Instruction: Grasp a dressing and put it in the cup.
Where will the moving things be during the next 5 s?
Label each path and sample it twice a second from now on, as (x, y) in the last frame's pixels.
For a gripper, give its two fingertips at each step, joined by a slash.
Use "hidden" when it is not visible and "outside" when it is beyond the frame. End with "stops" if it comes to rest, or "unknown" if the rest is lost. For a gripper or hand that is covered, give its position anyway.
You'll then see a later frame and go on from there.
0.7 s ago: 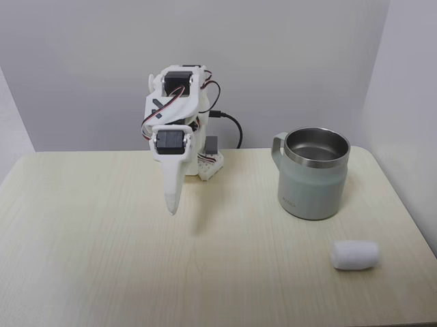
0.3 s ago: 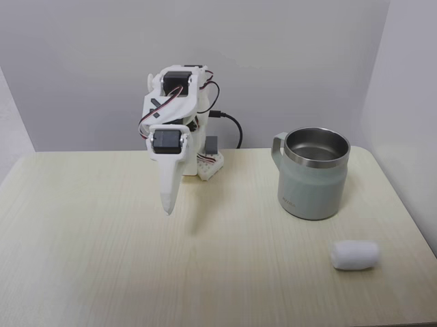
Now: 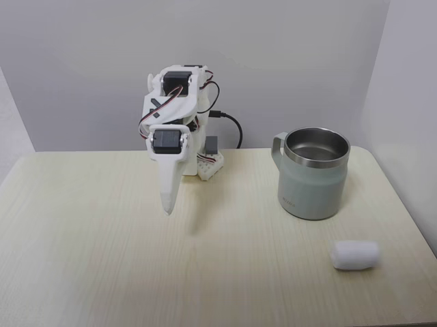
white gauze roll: (355, 255) (355, 255) (355, 255) (355, 255) (355, 255) (355, 255) (355, 255) (354, 253) (352, 228) (348, 174) (345, 121)
white robot gripper: (169, 211)/(168, 215) (176, 164)/(176, 164) (196, 121)/(196, 117) (261, 108)/(265, 99) (311, 145)/(322, 143) (333, 201)/(354, 219) (347, 240)/(369, 269) (347, 249)/(362, 270) (346, 227)/(358, 241) (341, 176)/(357, 185) (336, 124)/(355, 129)

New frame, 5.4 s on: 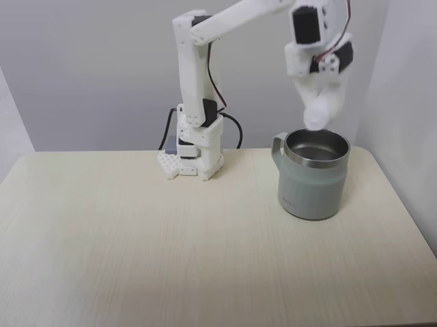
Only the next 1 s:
white gauze roll: (323, 111) (310, 132) hidden
white robot gripper: (315, 116)/(333, 118) (302, 136)/(321, 138) (300, 136)/(352, 141)

